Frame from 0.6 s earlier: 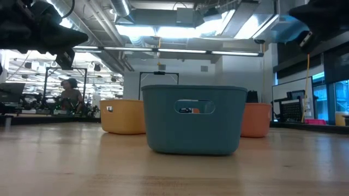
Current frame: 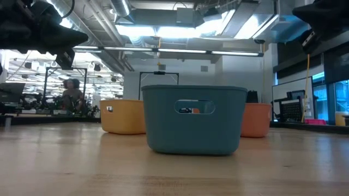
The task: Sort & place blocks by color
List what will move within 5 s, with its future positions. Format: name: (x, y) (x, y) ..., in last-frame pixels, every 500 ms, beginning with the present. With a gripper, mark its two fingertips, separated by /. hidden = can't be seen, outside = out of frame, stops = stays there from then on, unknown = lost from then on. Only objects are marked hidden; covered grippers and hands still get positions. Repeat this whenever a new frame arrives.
robot's right gripper: (293, 13)/(293, 13) (278, 41)/(278, 41) (284, 49)/(283, 50) stops

